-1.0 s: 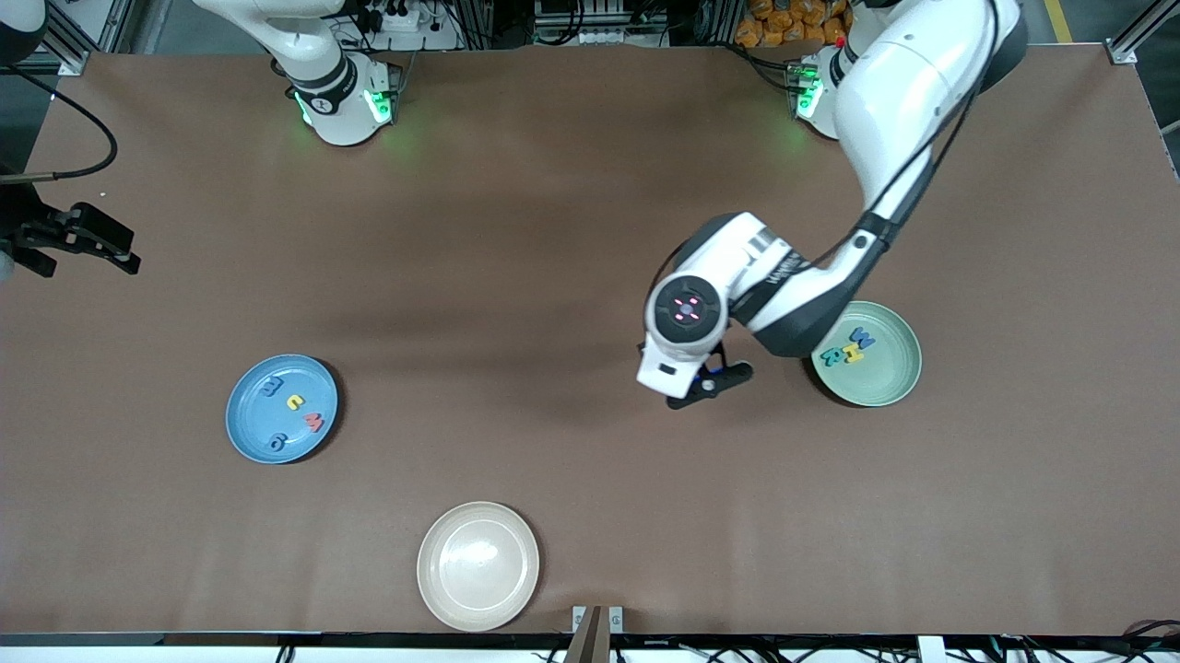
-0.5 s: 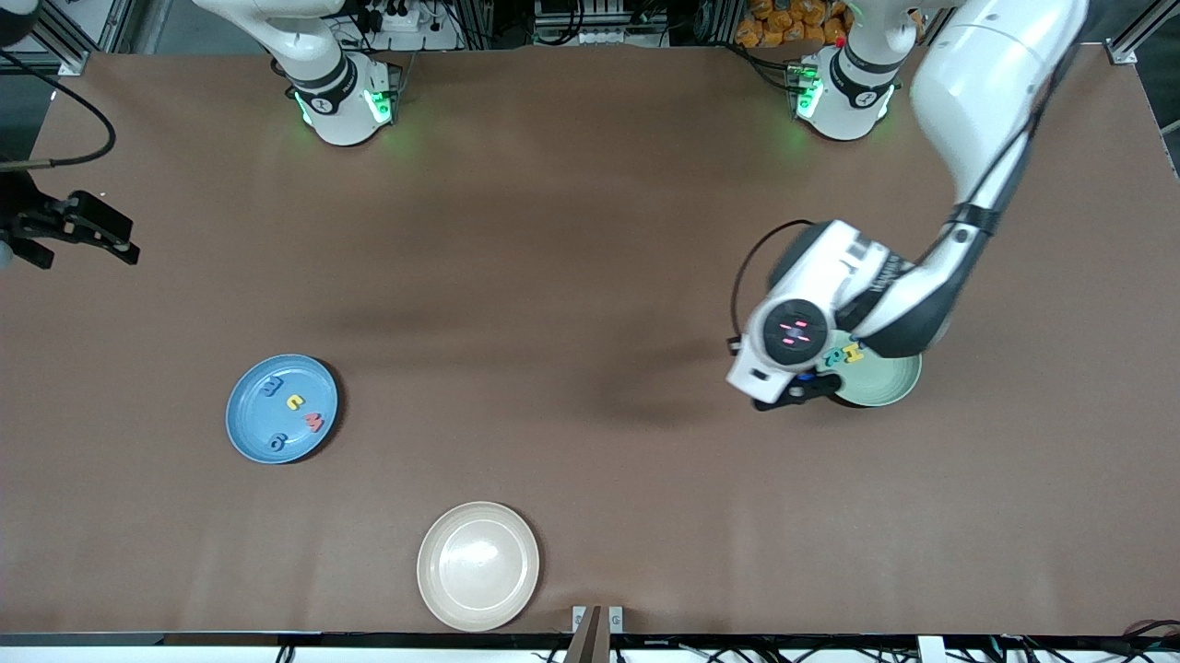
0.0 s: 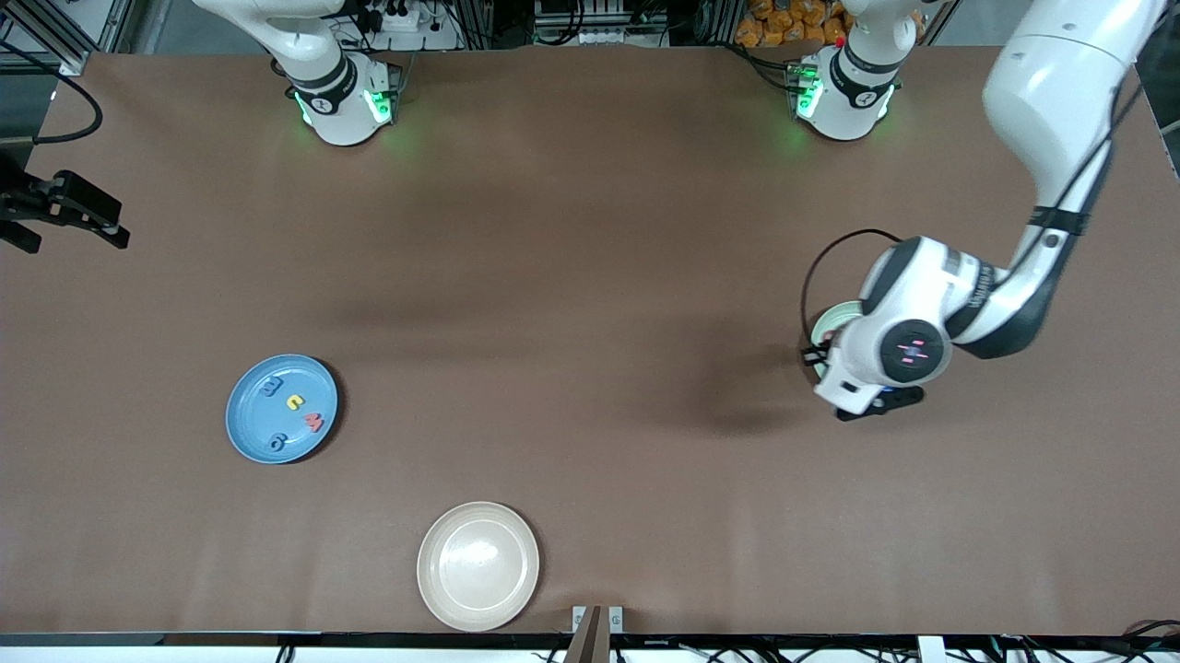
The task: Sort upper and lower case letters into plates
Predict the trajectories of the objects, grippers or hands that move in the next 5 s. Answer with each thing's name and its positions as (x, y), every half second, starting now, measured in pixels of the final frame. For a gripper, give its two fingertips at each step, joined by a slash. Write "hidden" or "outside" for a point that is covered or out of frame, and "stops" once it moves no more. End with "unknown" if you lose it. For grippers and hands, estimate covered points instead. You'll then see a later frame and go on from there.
robot's left gripper: (821, 349)/(842, 343) (855, 354)/(875, 348) (842, 358)/(887, 347) (828, 341)/(887, 330) (848, 317)/(917, 303) (882, 308)/(955, 292) (924, 281)/(999, 268) (962, 267)/(1038, 257) (987, 245)/(1066, 240) (990, 233)/(1071, 232) (988, 230)/(1070, 231)

